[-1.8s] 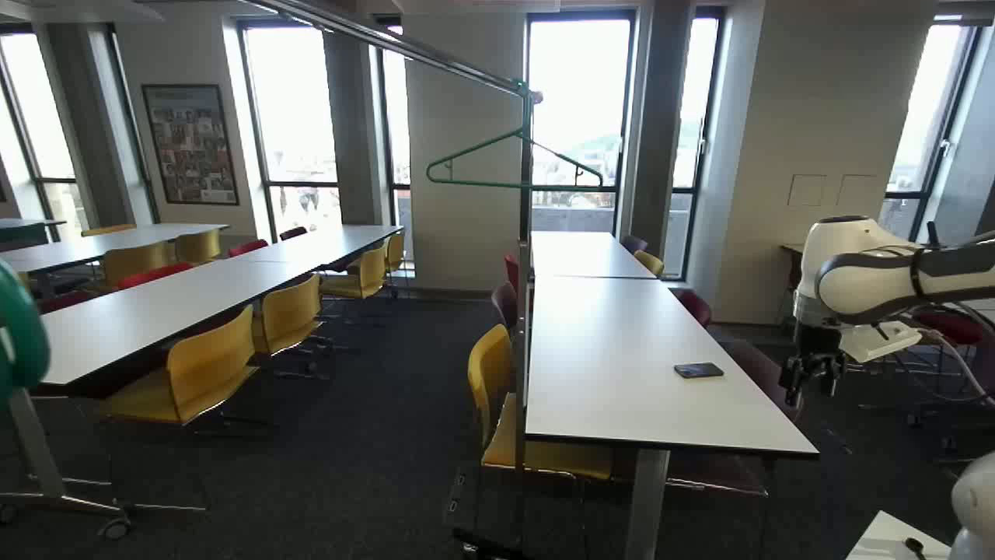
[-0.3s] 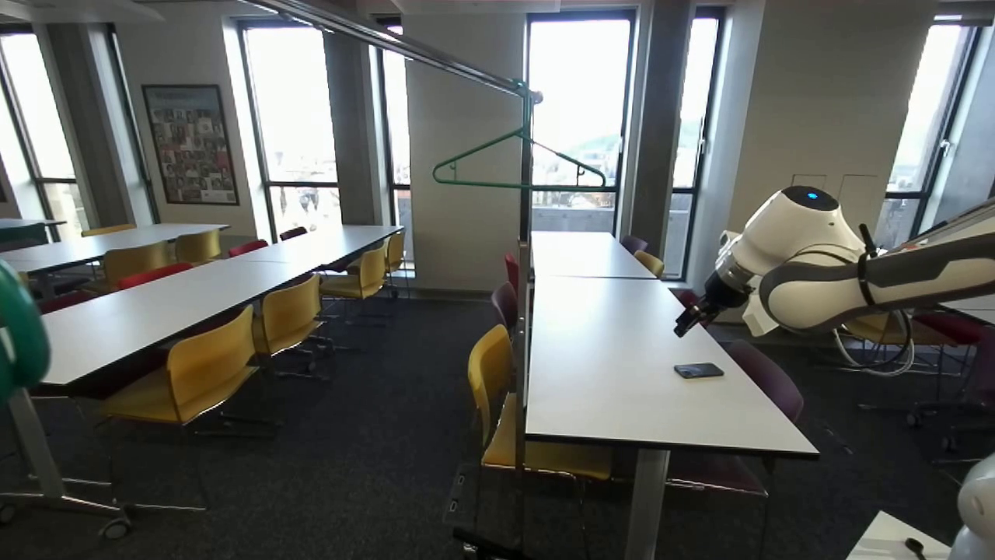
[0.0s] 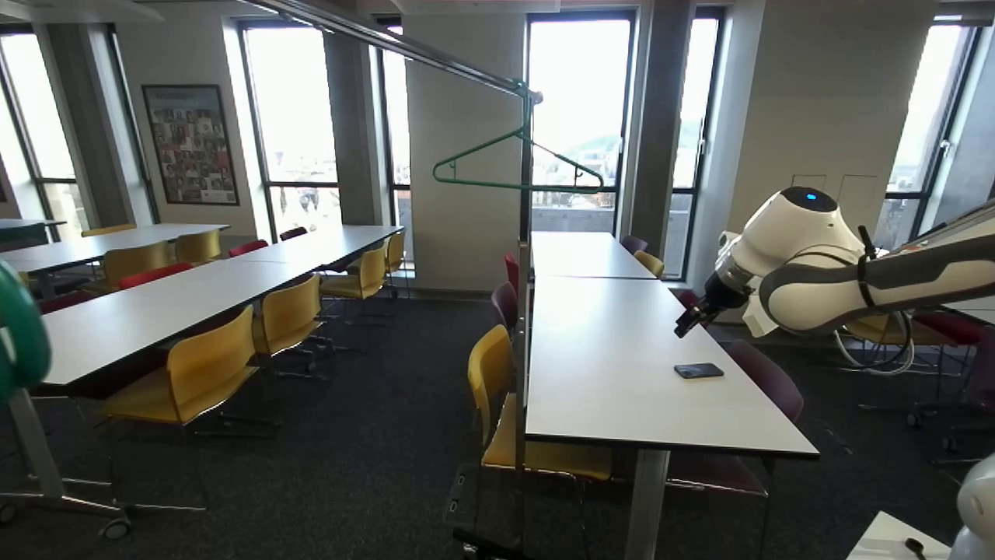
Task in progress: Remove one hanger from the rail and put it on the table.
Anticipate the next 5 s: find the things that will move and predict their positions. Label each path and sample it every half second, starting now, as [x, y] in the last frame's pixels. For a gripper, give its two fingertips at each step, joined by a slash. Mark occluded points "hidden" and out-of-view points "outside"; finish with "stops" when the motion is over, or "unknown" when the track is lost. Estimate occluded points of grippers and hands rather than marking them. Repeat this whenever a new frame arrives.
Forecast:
gripper: [705, 318]/[678, 333] [685, 271]/[664, 298] [638, 229]/[626, 264] [621, 224]/[612, 261] [619, 225]/[611, 262] [578, 202]/[577, 242] [548, 180]/[551, 220] [541, 173]/[540, 211] [530, 174]/[523, 211] [521, 173]/[514, 209] [516, 180]/[512, 199]

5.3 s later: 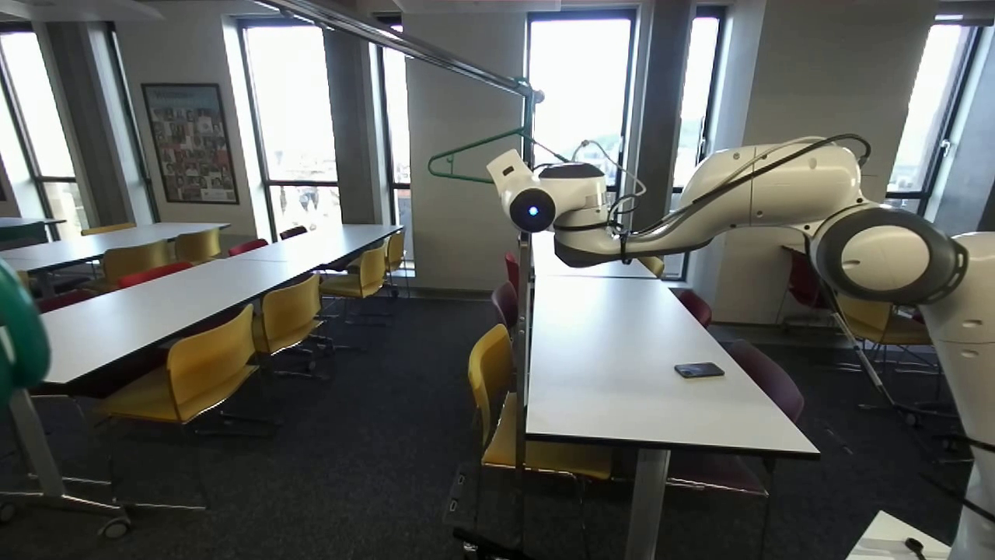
green clothes hanger: [519, 154] [519, 151] [521, 138] [530, 134] [549, 155] [578, 186] [609, 248] [625, 285] [635, 310] [644, 334] [631, 335]
gripper: [515, 183]/[514, 188] [513, 181]/[512, 185] [513, 161]/[512, 166] [521, 159]/[520, 164] [540, 182]/[539, 187] [568, 212]/[566, 217] [597, 277]/[596, 281] [618, 317]/[616, 320] [618, 348]/[615, 350] [637, 350]/[636, 353] [620, 350]/[619, 353]

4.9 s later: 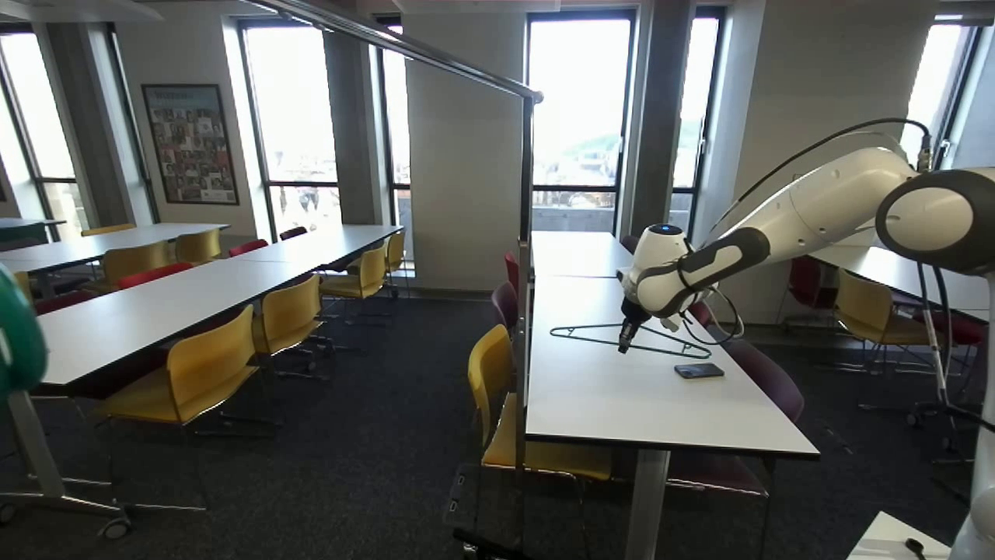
green clothes hanger: [633, 334] [621, 339] [619, 344] [617, 350] [617, 356] [626, 370] [635, 384] [636, 394] [636, 399] [637, 403] [637, 408]
gripper: [623, 348]/[622, 351] [613, 354]/[613, 357] [615, 354]/[614, 356] [615, 356]/[614, 358] [612, 373]/[612, 375] [623, 389]/[623, 391] [634, 398]/[634, 401] [636, 410]/[636, 412] [633, 412]/[633, 414] [636, 420]/[636, 422] [637, 416]/[637, 424]

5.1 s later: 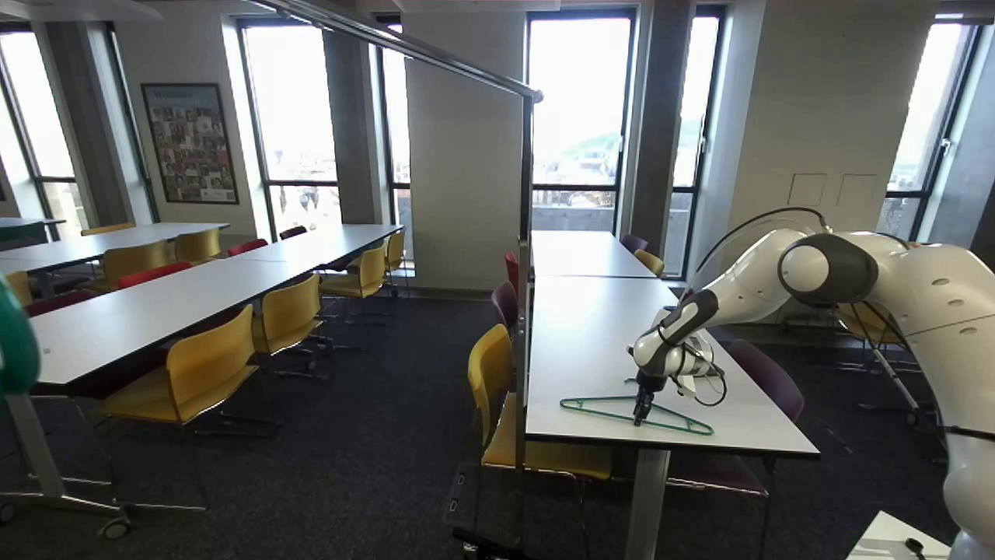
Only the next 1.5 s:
gripper: [637, 415]/[637, 425] [623, 386]/[622, 404] [641, 367]/[634, 381] [652, 354]/[637, 369]

